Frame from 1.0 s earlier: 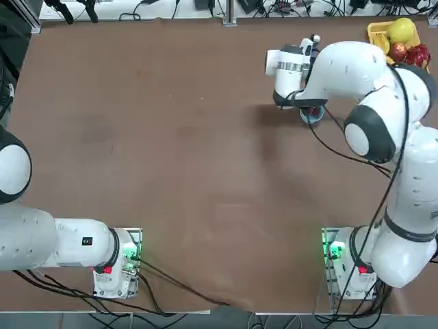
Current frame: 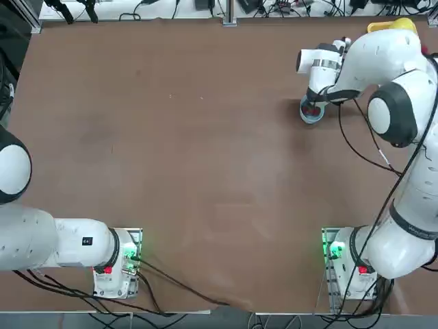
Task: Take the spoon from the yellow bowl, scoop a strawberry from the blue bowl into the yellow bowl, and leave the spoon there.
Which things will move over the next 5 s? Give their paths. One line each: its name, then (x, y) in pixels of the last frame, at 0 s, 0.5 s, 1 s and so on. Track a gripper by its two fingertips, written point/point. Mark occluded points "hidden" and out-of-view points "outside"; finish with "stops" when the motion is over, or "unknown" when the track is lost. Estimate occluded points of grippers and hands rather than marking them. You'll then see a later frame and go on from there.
right gripper: (366, 86)/(363, 90) (373, 86)/(370, 90) (375, 86)/(372, 90) (375, 88)/(372, 92) (373, 90)/(371, 94) (372, 91)/(370, 95) (371, 92)/(368, 96) (371, 85)/(368, 89) (371, 77)/(368, 81) (370, 68)/(368, 72) (373, 62)/(371, 66)

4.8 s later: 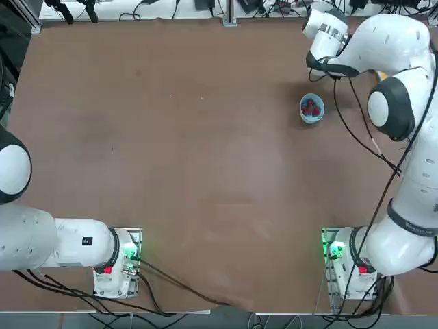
right gripper: (372, 62)/(369, 66) (375, 62)/(372, 66) (375, 72)/(372, 76) (374, 83)/(372, 87) (374, 90)/(372, 95) (375, 96)/(371, 101) (378, 92)/(369, 104) (378, 85)/(368, 102) (377, 67)/(367, 84) (384, 39)/(371, 55) (390, 24)/(375, 40)

